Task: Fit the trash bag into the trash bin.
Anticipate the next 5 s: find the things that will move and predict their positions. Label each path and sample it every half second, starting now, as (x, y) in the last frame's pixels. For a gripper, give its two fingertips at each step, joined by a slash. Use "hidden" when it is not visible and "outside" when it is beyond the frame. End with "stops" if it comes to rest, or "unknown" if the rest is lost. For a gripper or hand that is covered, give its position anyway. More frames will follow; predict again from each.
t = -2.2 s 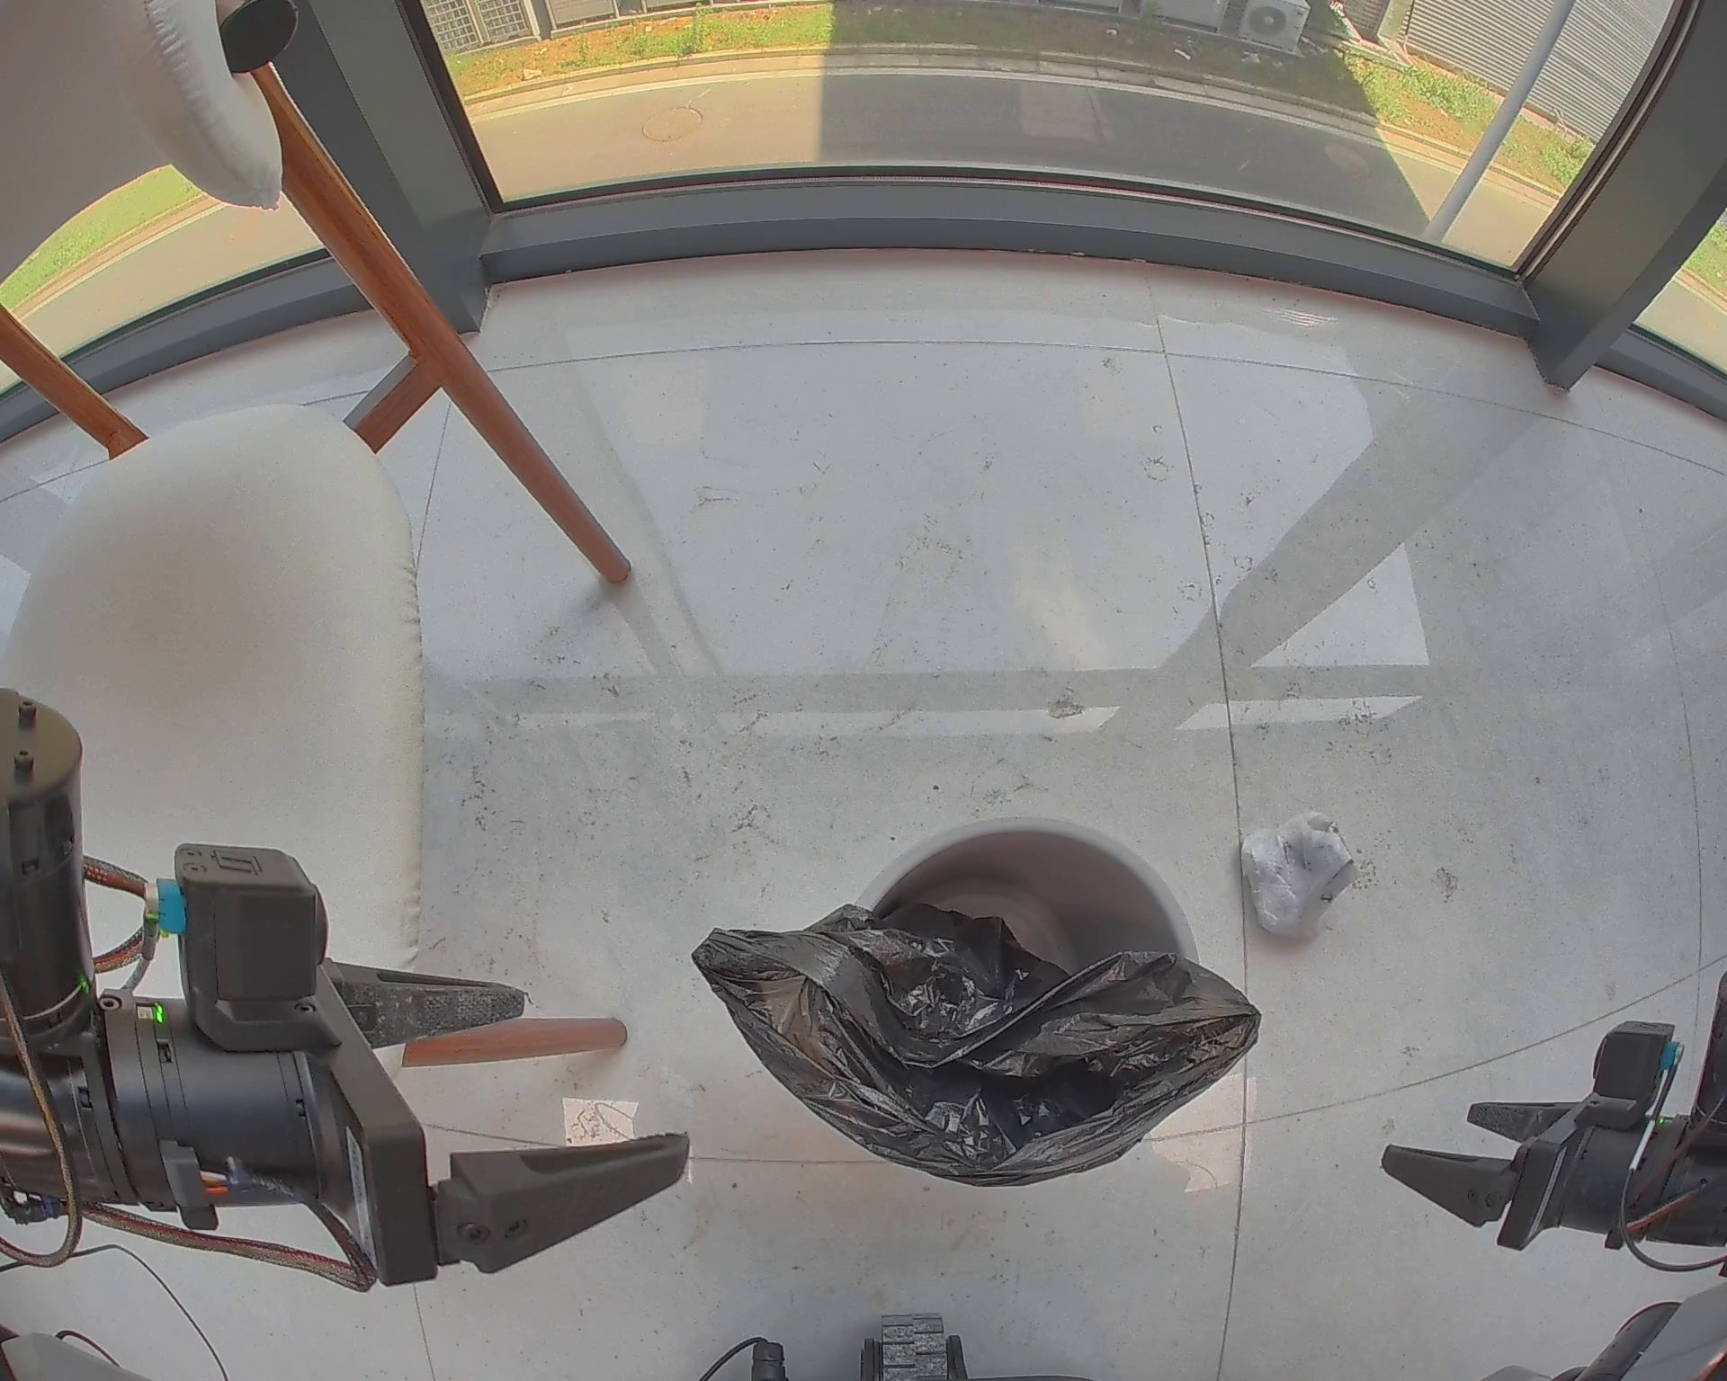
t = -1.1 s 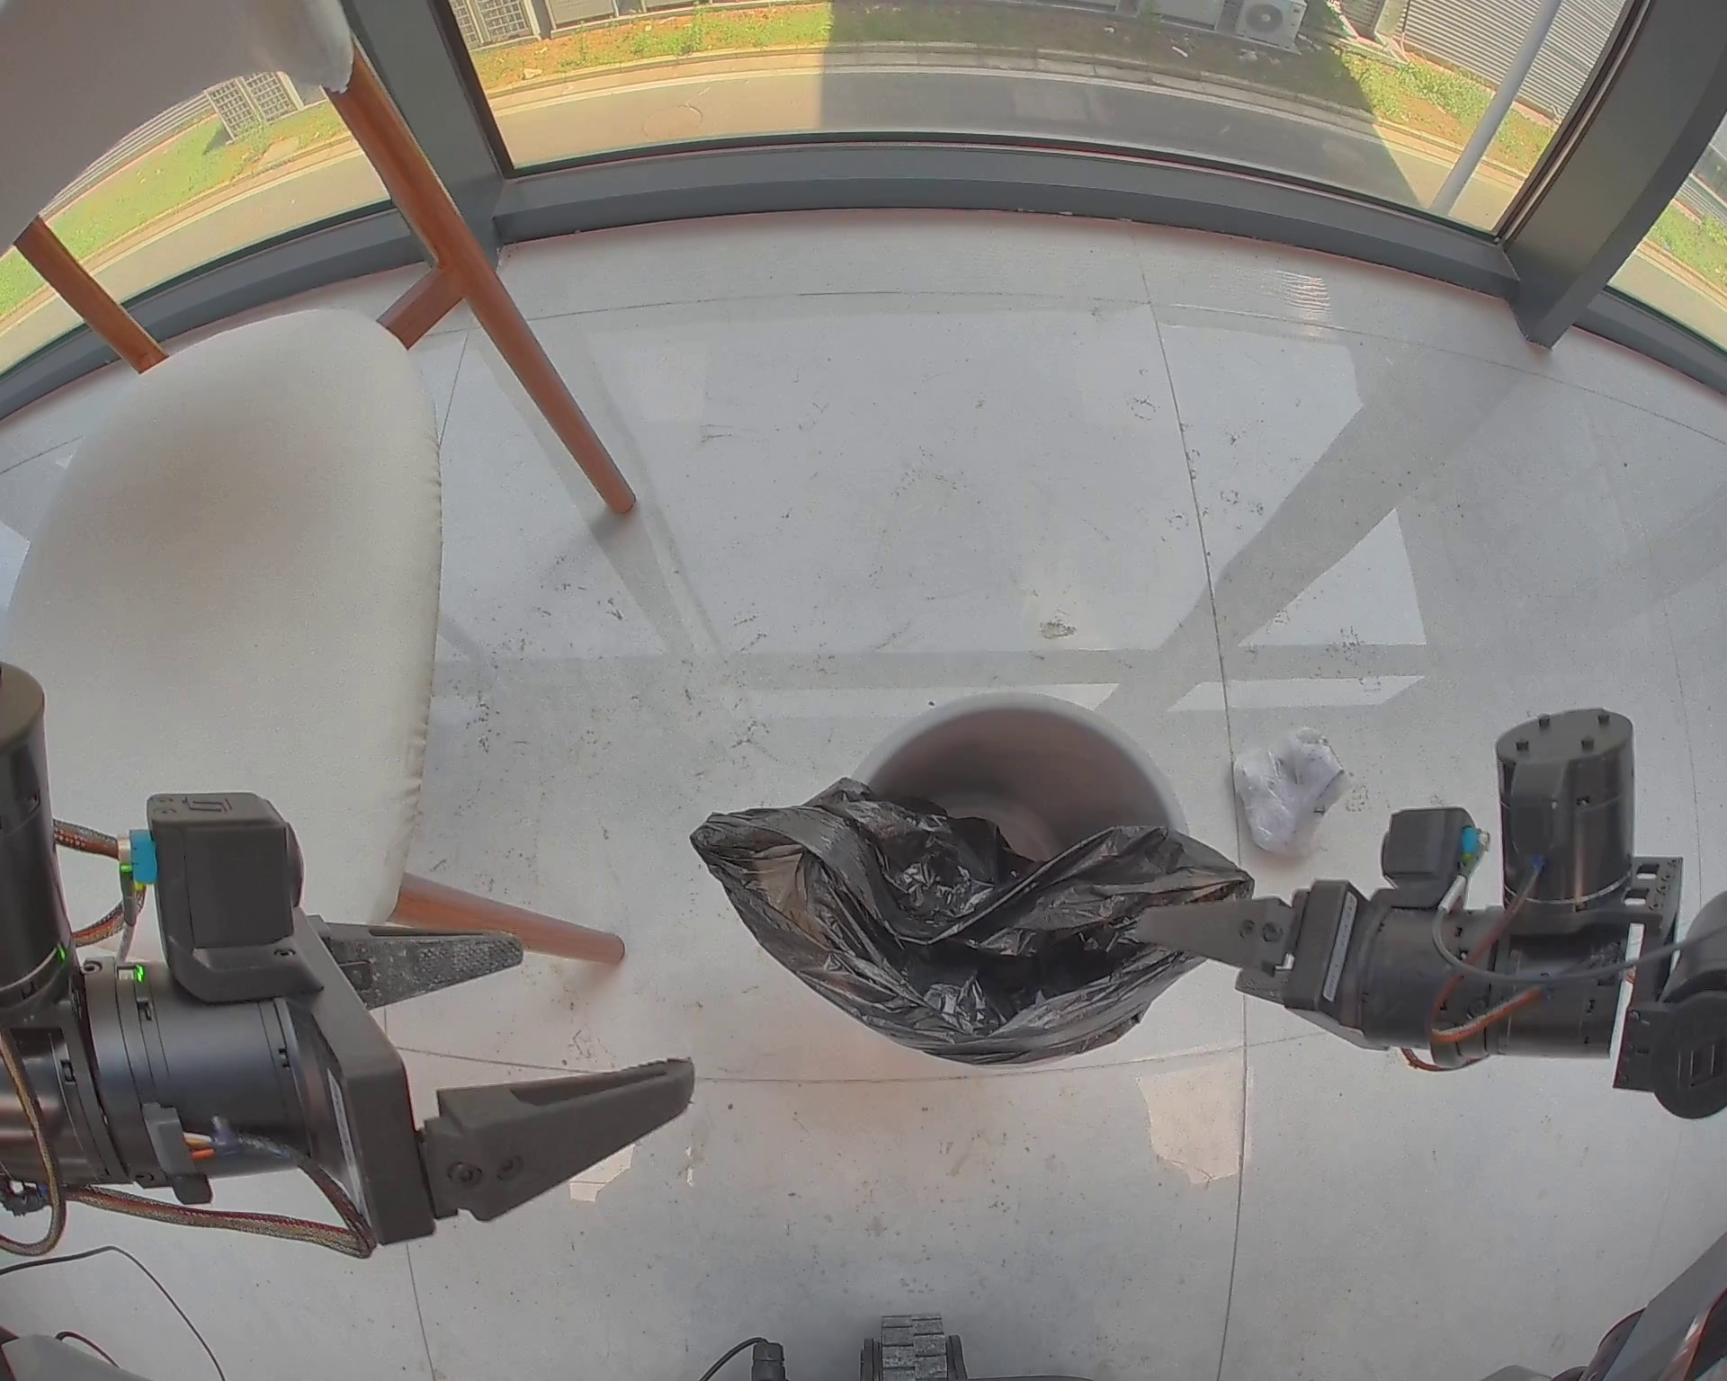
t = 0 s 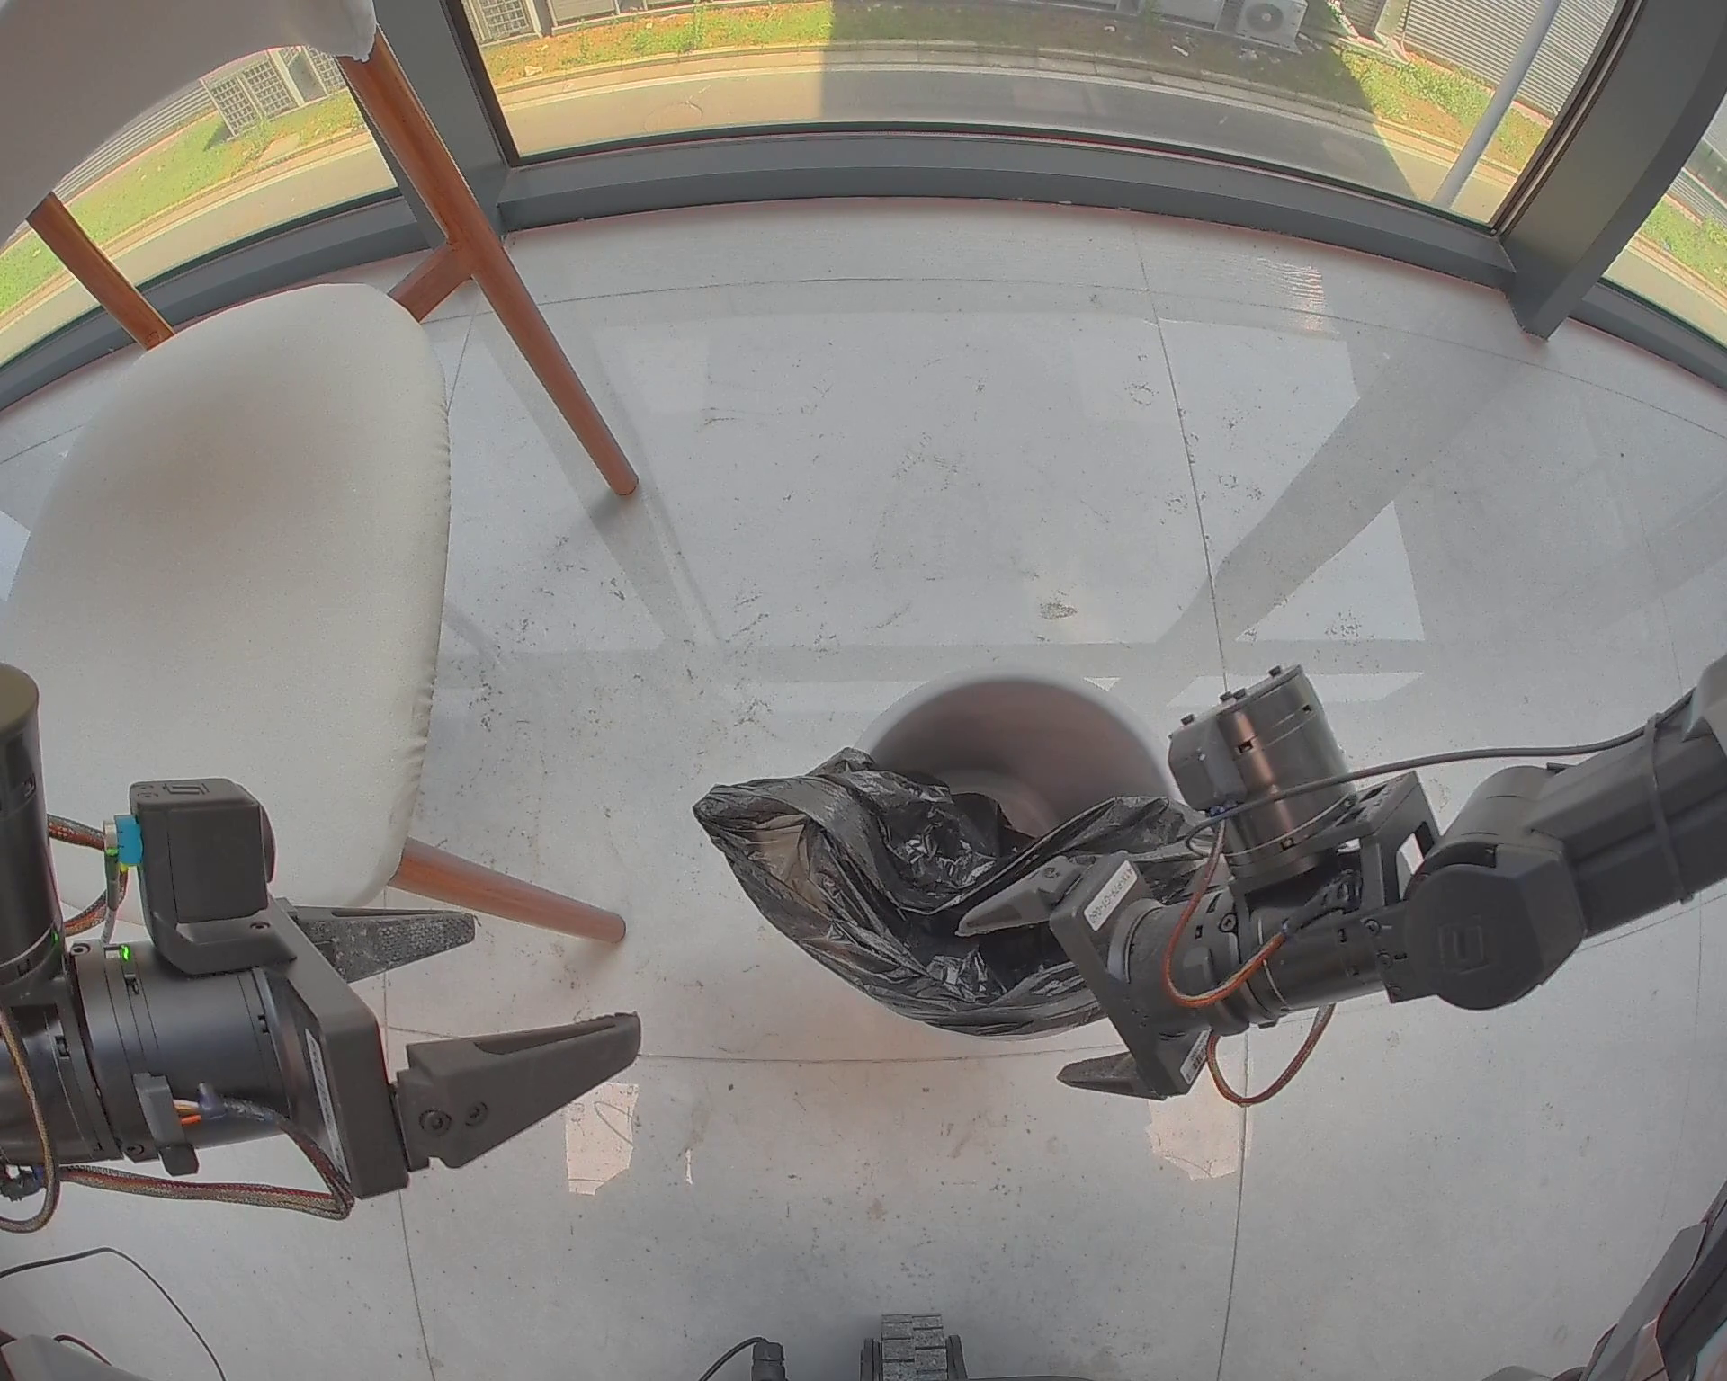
black trash bag: (971, 893) (967, 908) (963, 924) (966, 943) (981, 942) (996, 928) stops
robot's left gripper: (464, 929)/(625, 1025) (452, 924)/(611, 1013) (438, 916)/(595, 997) (435, 916)/(591, 997) (436, 904)/(592, 984) (530, 882)/(695, 1001) (721, 770)/(908, 870) (899, 753)/(1012, 916) (982, 787)/(1042, 952) (975, 830)/(1027, 981) (976, 857)/(1021, 997)
robot's right gripper: (971, 935)/(1065, 1073) (962, 974)/(988, 1013) (1002, 1012)/(1007, 1018) (1041, 1080)/(1046, 1085) (1041, 1051)/(1139, 1135) (1190, 1006)/(1302, 1121) (1366, 990)/(1445, 1121) (1396, 967)/(1467, 1104) (1409, 955)/(1476, 1095) stops

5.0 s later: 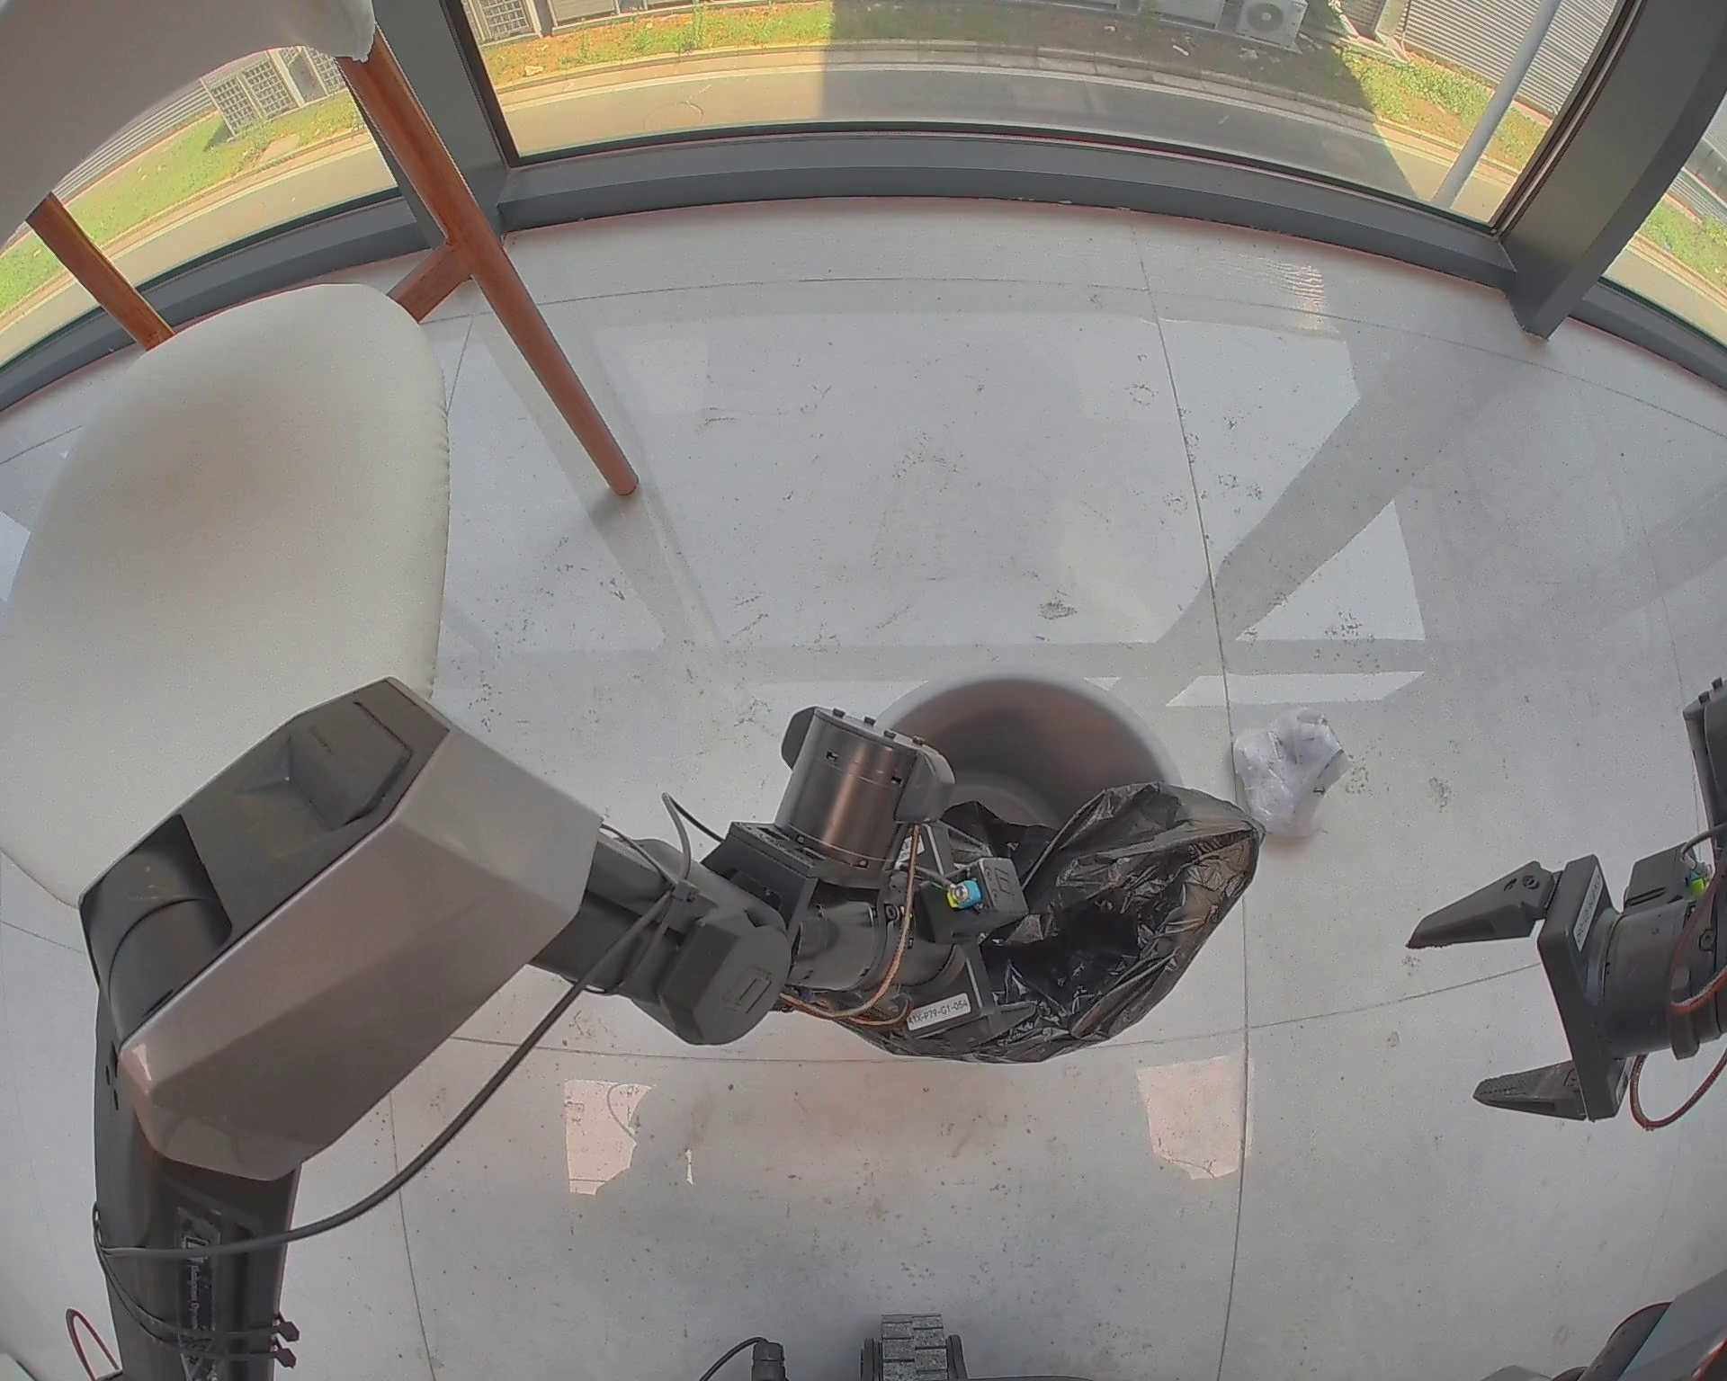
black trash bag: (996, 928) (990, 925) (1006, 914) (999, 922) (991, 930) (990, 966) (989, 974) (985, 987) (985, 987) (951, 935) (854, 851)
crumpled white tissue: (1287, 771) (1287, 771) (1287, 771) (1289, 798) (1292, 825) (1295, 869) (1295, 874) (1295, 874) (1295, 874) (1271, 838) (1200, 776)
robot's left gripper: (976, 857)/(1021, 997) (978, 909)/(980, 917) (980, 837)/(982, 844) (986, 720)/(990, 728) (990, 702)/(994, 709) (1017, 726)/(1022, 733) (1034, 733)/(1039, 740) (988, 623)/(1095, 759) (842, 571)/(1003, 696) (625, 630)/(818, 759) (527, 560)/(729, 672)
robot's right gripper: (1417, 949)/(1481, 1092) (1417, 953)/(1481, 1094) (1429, 965)/(1490, 1105) (1434, 975)/(1494, 1114) (1442, 979)/(1499, 1118) (1443, 980)/(1500, 1119) (1447, 995)/(1503, 1131) (1431, 1058)/(1498, 1172) (1391, 1109)/(1479, 1192) (1389, 1112)/(1476, 1194) (1338, 1018)/(1421, 1116)

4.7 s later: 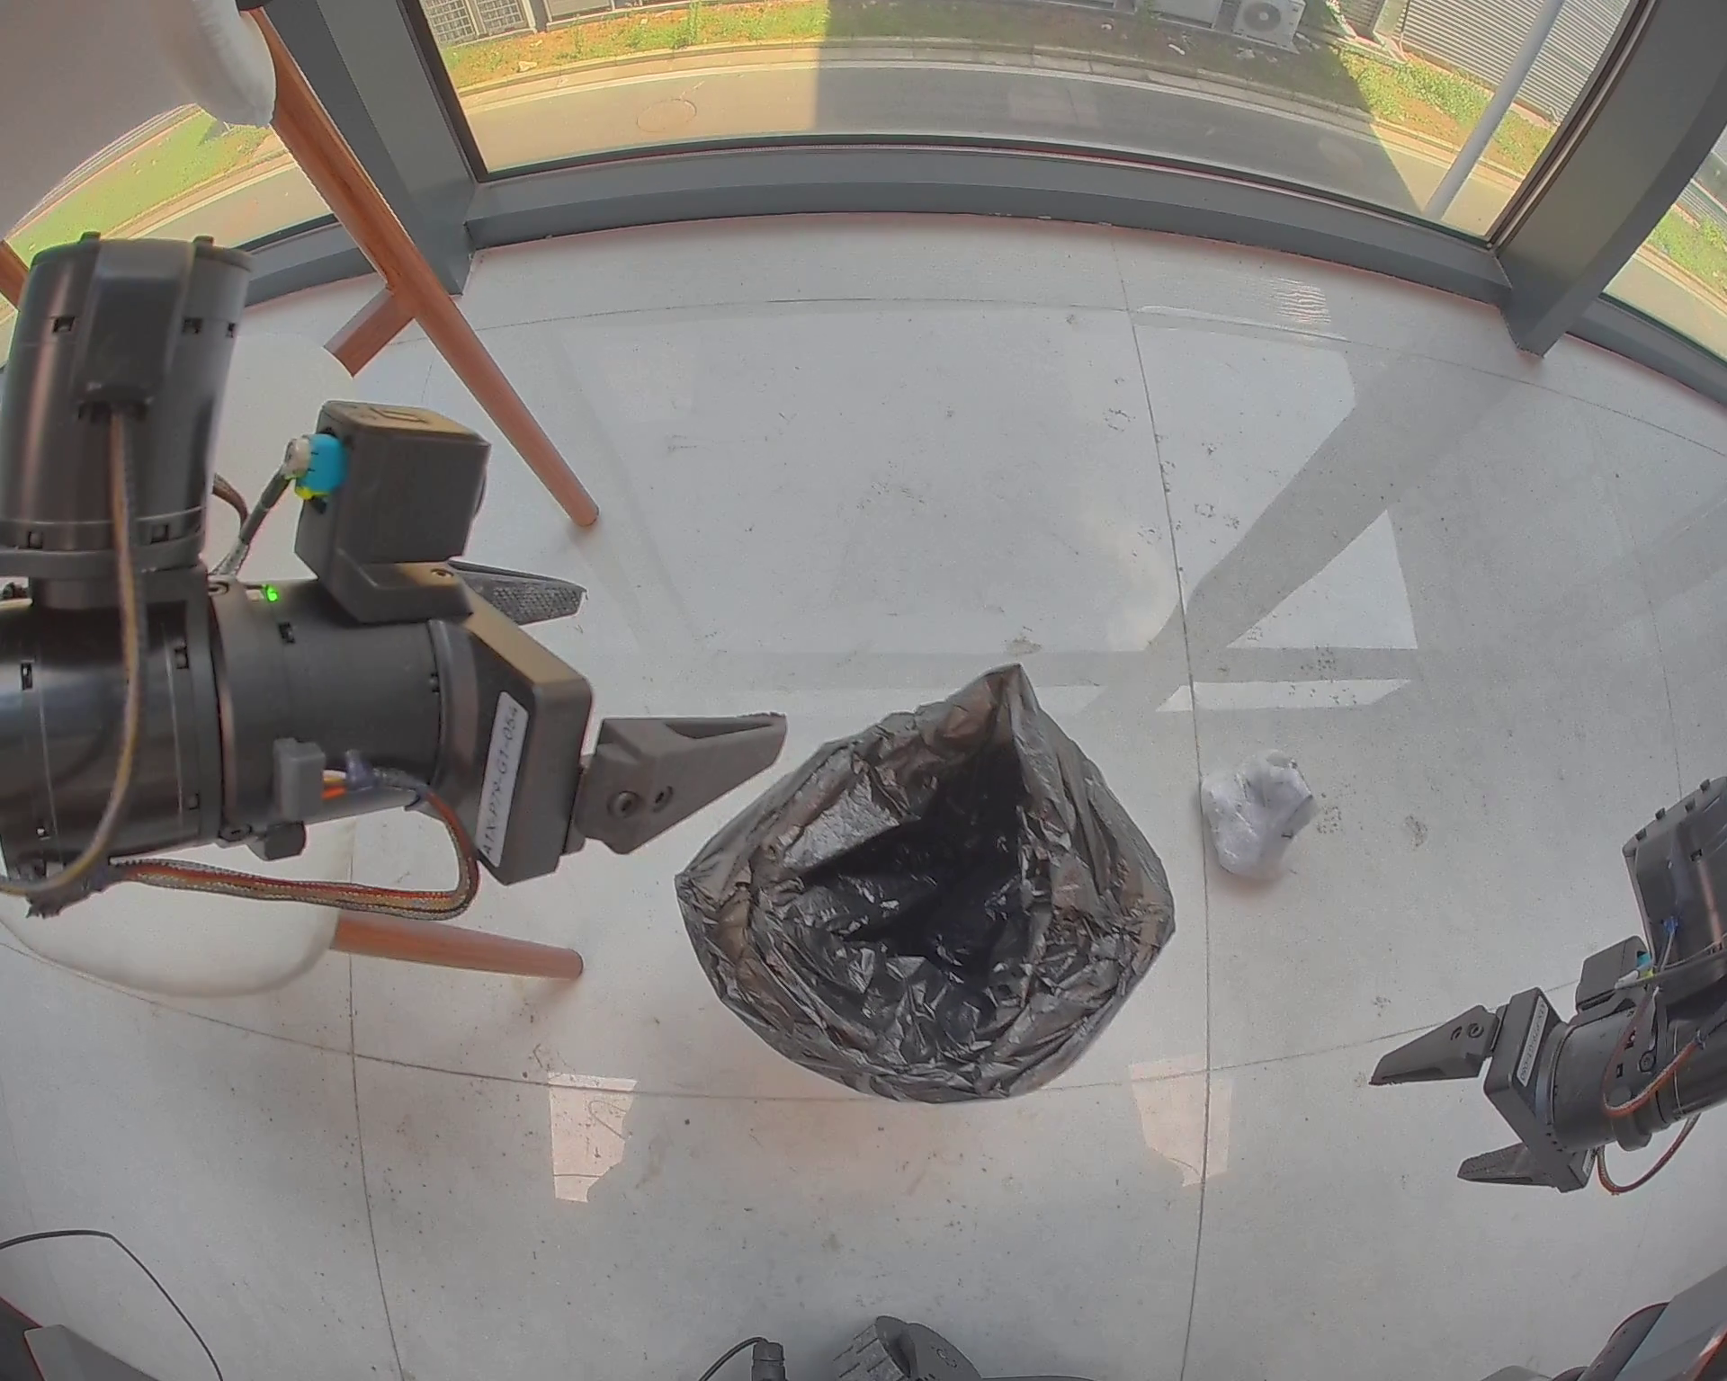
black trash bag: (928, 901) (804, 817) (807, 801) (904, 806) (923, 817) stops
crumpled white tissue: (1255, 815) (1163, 750) (1166, 739) (1231, 746) (1246, 754) stops
robot's left gripper: (570, 603)/(767, 728) (480, 543)/(683, 642) (390, 532)/(585, 616) (342, 536)/(534, 609) (328, 530)/(521, 598) (300, 548)/(489, 618) (290, 559)/(477, 631) (276, 569)/(461, 641) (272, 568)/(456, 639) (276, 582)/(460, 651) (264, 603)/(445, 669)
robot's right gripper: (1380, 1085)/(1464, 1172) (1276, 980)/(1365, 1079) (1168, 980)/(1274, 1072) (1099, 949)/(1207, 1040) (1086, 970)/(1191, 1054) (1094, 957)/(1195, 1041) (1093, 924)/(1196, 1009) (1096, 931)/(1198, 1013) (1128, 942)/(1225, 1024) (1262, 900)/(1350, 971) (1359, 858)/(1446, 877)

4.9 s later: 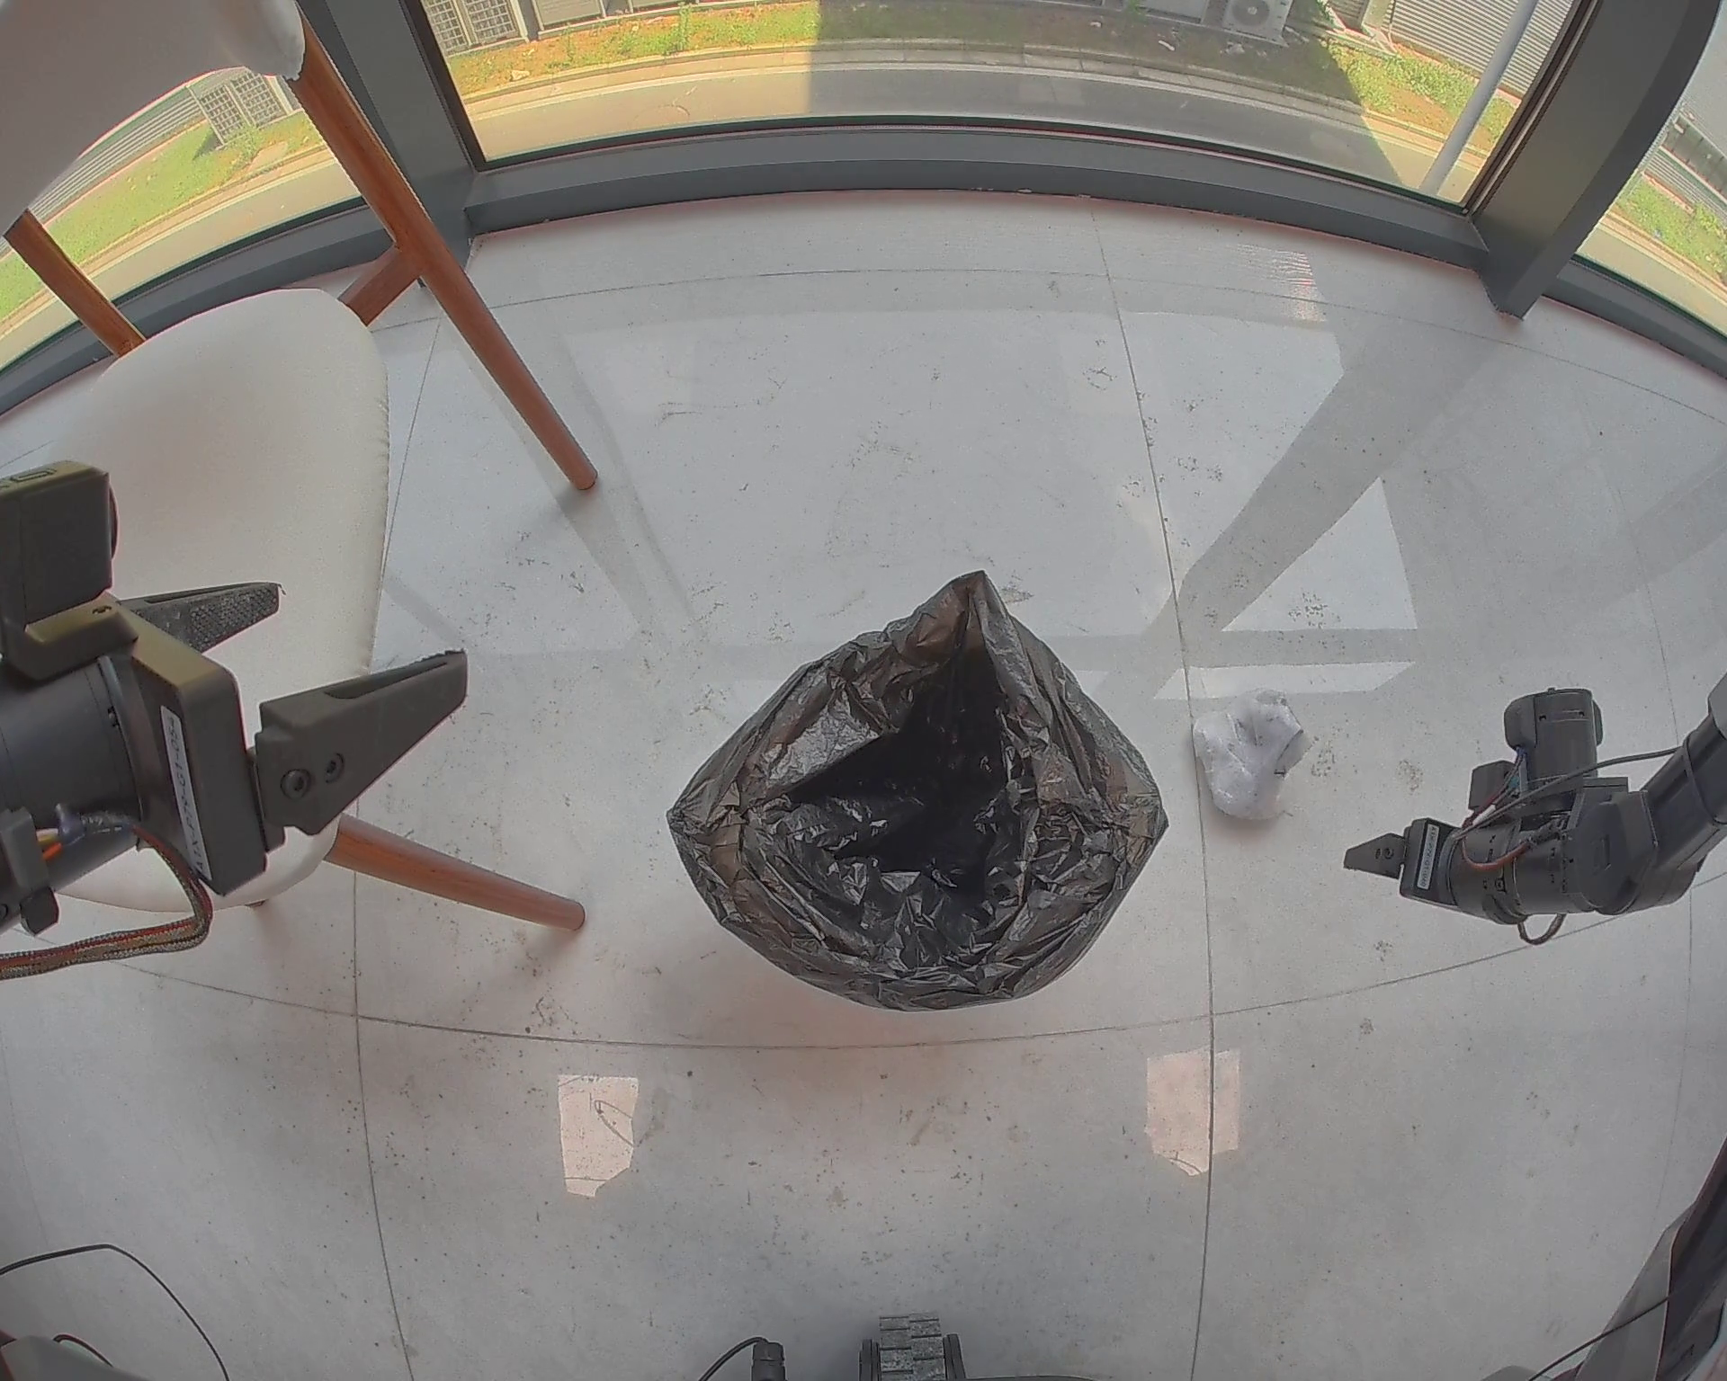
crumpled white tissue: (1247, 755) (1248, 752) (1249, 749) (1254, 737) (1277, 684) (1262, 681) (1081, 802) (942, 853) (907, 863) stops
robot's left gripper: (267, 603)/(448, 669) (238, 601)/(417, 661) (193, 597)/(367, 648) (164, 581)/(336, 620) (152, 577)/(320, 612) (153, 574)/(320, 610) (144, 569)/(311, 599) (132, 569)/(297, 595) (4, 690)/(138, 676) outside/(84, 998) (94, 1156)/(211, 1219)
robot's right gripper: (1351, 869)/(1439, 896) (1346, 841)/(1430, 857) (1283, 739)/(1365, 754) (1272, 733)/(1277, 734) (1281, 695)/(1286, 696) (1307, 636)/(1312, 641) (1111, 713)/(1117, 717) (1116, 586)/(1192, 677) (1483, 608)/(1535, 703) (1648, 1005)/(1705, 962) (1664, 1114)/outside

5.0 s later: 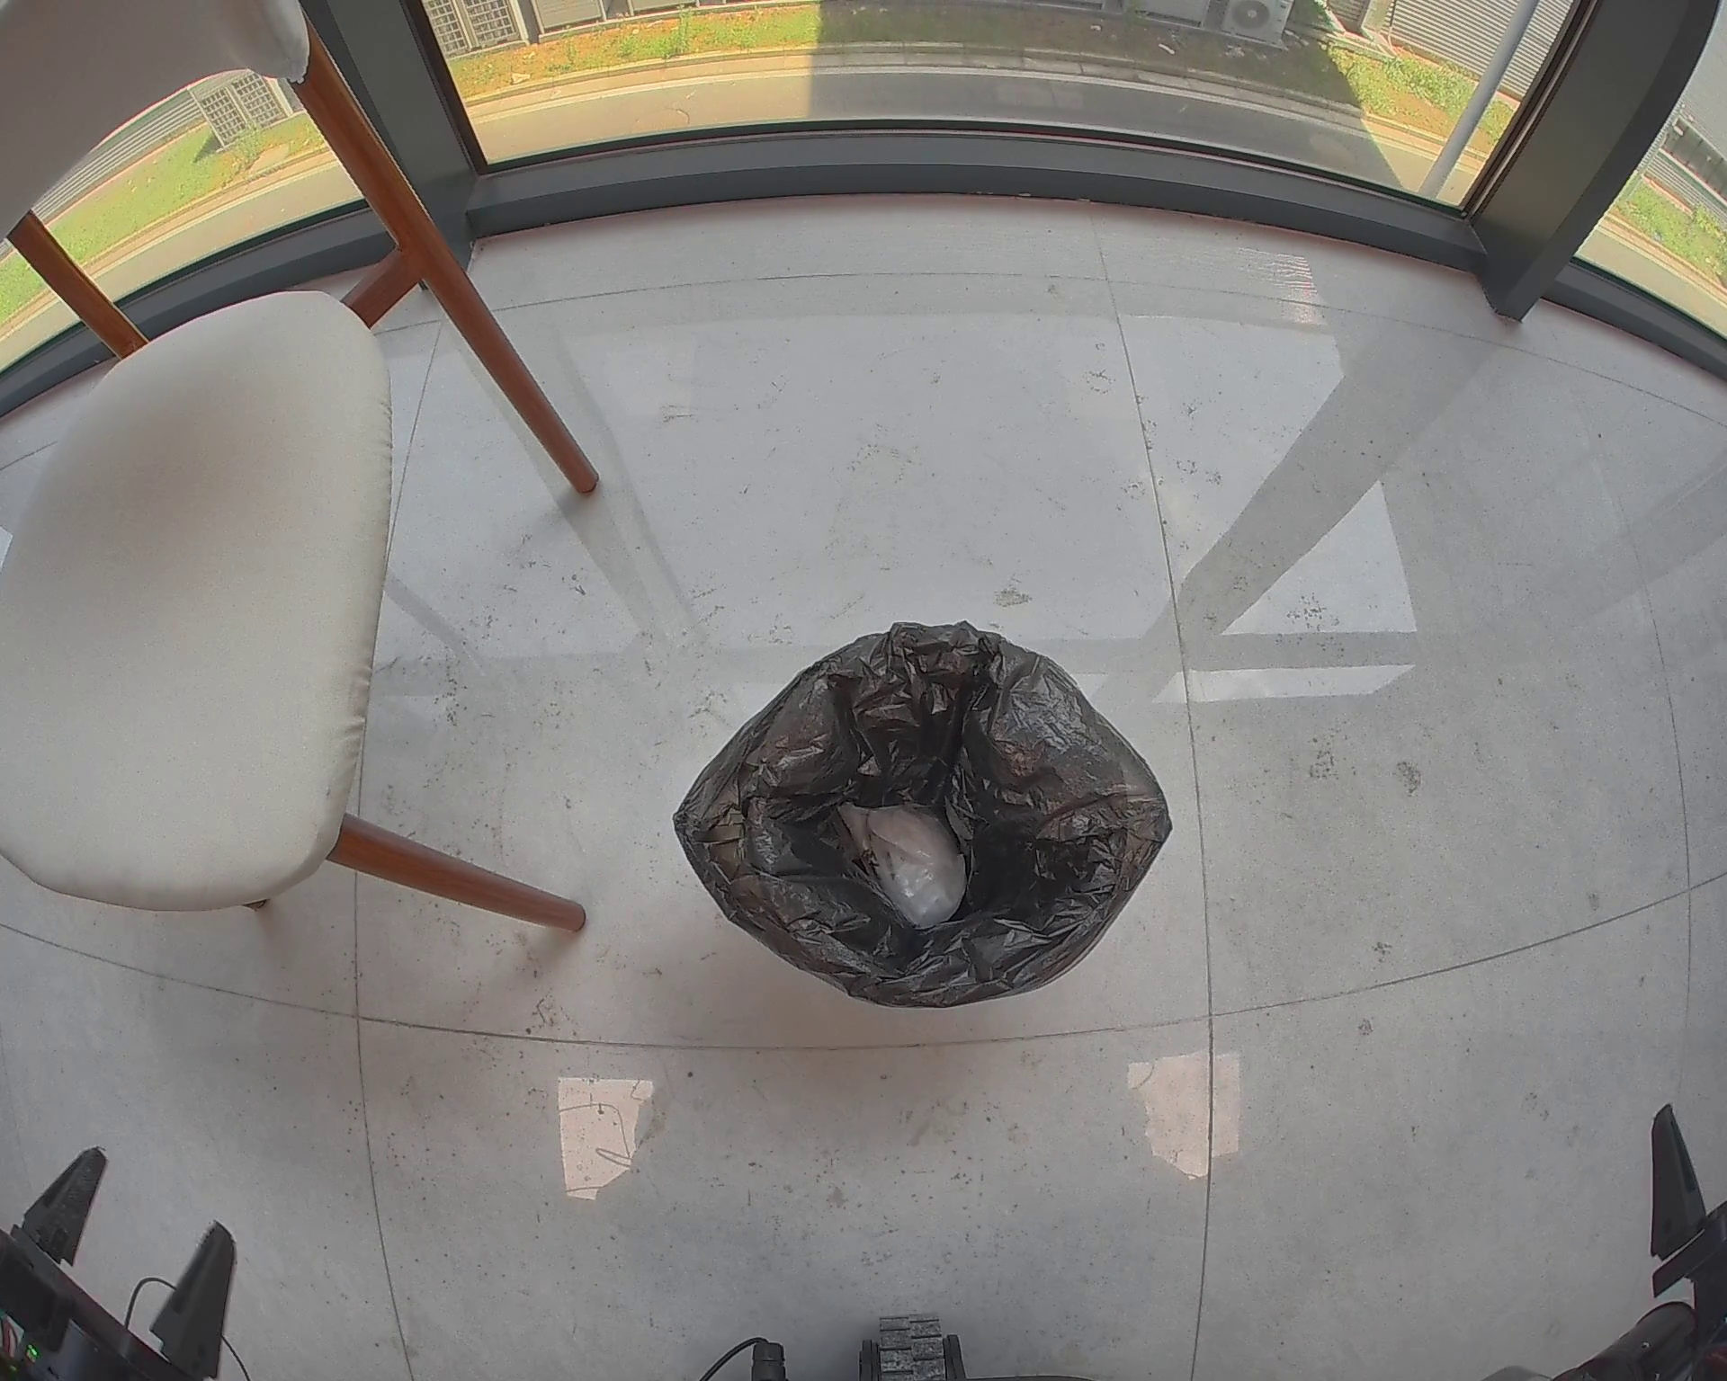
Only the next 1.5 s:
robot's right gripper: (1664, 1114)/outside (1633, 1149)/(1723, 1093) stops

